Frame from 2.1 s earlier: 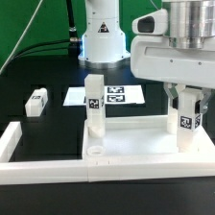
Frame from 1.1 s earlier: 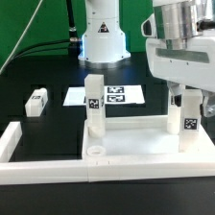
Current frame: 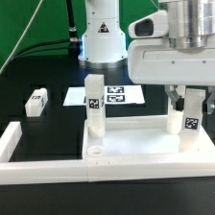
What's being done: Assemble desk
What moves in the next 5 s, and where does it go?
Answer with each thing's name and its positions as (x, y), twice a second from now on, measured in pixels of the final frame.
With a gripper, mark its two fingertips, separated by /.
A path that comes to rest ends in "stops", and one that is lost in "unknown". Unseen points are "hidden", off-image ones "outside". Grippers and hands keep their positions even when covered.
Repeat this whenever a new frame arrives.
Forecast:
white desk top: (144, 141) (144, 141) (144, 141) (144, 141) (144, 141) (144, 141) (143, 141) (139, 139) (134, 137) (131, 135) (129, 134)
white desk leg: (95, 106) (95, 106) (95, 106) (95, 106) (95, 106) (95, 106) (95, 106) (94, 104) (96, 100) (95, 98) (94, 97)
white desk leg: (192, 121) (191, 121) (191, 121) (190, 121) (190, 121) (190, 121) (190, 121) (185, 121) (179, 120) (174, 119) (172, 119)
gripper: (182, 111)/(208, 112) (178, 110)/(193, 115) (185, 108)/(187, 114) (183, 106)/(191, 116) (178, 106)/(210, 114) (181, 110)/outside (168, 112)/(207, 108) (176, 111)/(199, 111) (169, 111)/(187, 113) (158, 111)/(175, 114) (143, 79)/(182, 83)

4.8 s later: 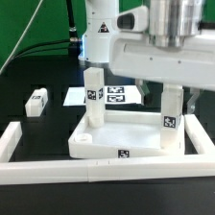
gripper: (151, 101)/(185, 107) (142, 83)/(181, 88) (129, 81)/(169, 84) (68, 80)/(107, 80) (41, 88)/(78, 85) (13, 91)/(46, 87) (6, 98)/(36, 95) (7, 100)/(36, 97) (20, 106)/(46, 104) (24, 105)/(41, 104) (27, 105)/(38, 104)

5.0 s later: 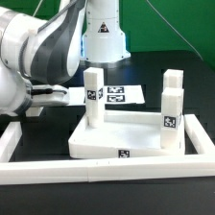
white desk leg: (36, 102) (35, 89) (33, 75) (38, 67) (47, 64) (58, 77) (70, 90) (79, 103) (82, 106) (81, 100) (75, 104)
gripper: (27, 105)/(38, 104) (24, 88)/(36, 86) (16, 86)/(29, 85) (11, 59)/(27, 58) (31, 51)/(48, 51) (50, 46)/(68, 46) (64, 68)/(80, 69) (71, 86)/(88, 87) (73, 89)/(90, 90) (76, 88)/(93, 88) (64, 86)/(81, 87)

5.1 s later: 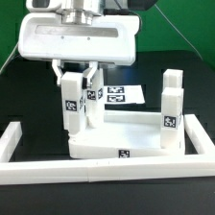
white desk top: (129, 134) (128, 134) (128, 134) (127, 134) (127, 134) (127, 134) (127, 134) (131, 134) (135, 135) (139, 135) (140, 135)
white desk leg: (94, 97) (93, 98) (92, 98) (90, 98) (90, 98) (90, 98) (90, 98) (91, 98) (93, 99) (94, 100) (94, 100)
white desk leg: (172, 100) (171, 100) (170, 99) (168, 98) (168, 98) (168, 98) (168, 98) (169, 98) (171, 98) (173, 98) (174, 98)
white desk leg: (172, 119) (171, 118) (171, 118) (171, 117) (171, 117) (171, 117) (171, 117) (176, 116) (181, 116) (186, 116) (187, 116)
white desk leg: (74, 105) (78, 108) (83, 111) (83, 111) (83, 111) (82, 111) (82, 111) (85, 111) (89, 113) (93, 115) (93, 116)
gripper: (66, 87)/(82, 89) (78, 91)/(94, 92) (76, 94)/(92, 95) (70, 93)/(99, 96) (65, 94)/(102, 97) (58, 87)/(94, 86) (63, 94)/(100, 93) (75, 93)/(90, 94) (78, 94)/(86, 98) (86, 96)/(88, 103) (79, 97)/(107, 104)

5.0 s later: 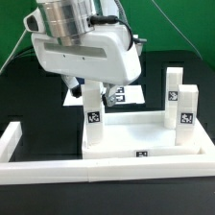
white desk top: (140, 135) (140, 135) (140, 136) (141, 138) (139, 138) (138, 138) (138, 138) (140, 139) (142, 140) (143, 141) (144, 141)
white desk leg: (94, 100) (94, 100) (94, 101) (95, 103) (91, 105) (90, 106) (90, 106) (91, 106) (93, 106) (95, 106) (95, 106)
white desk leg: (174, 98) (174, 98) (174, 99) (175, 100) (169, 99) (167, 98) (167, 98) (170, 99) (173, 101) (176, 102) (176, 102)
white desk leg: (187, 116) (187, 116) (187, 116) (188, 119) (187, 116) (187, 115) (187, 115) (188, 117) (189, 119) (190, 121) (191, 121)
white desk leg: (93, 116) (94, 116) (96, 116) (94, 118) (94, 119) (94, 120) (94, 120) (93, 121) (91, 122) (90, 123) (92, 123)
gripper: (79, 97)/(107, 104) (78, 103)/(116, 100) (87, 102)/(104, 103) (92, 102)/(99, 107) (85, 105)/(102, 107) (73, 107)/(110, 104) (70, 109)/(104, 97) (76, 106)/(93, 101) (82, 104)/(99, 103) (89, 103)/(101, 107) (95, 102)/(99, 108)

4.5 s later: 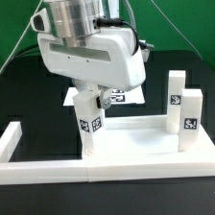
white desk leg: (90, 123) (92, 123) (94, 123) (95, 123) (95, 123) (94, 124) stops
gripper: (89, 103)/(101, 107) (95, 102)/(99, 108) (100, 104)/(100, 112) (89, 103)/(113, 110) (82, 112)/(119, 112) (87, 111)/(103, 114) (93, 110)/(95, 116) (85, 109)/(103, 117) (79, 111)/(111, 114) (80, 113)/(111, 110) (87, 110)/(100, 113)

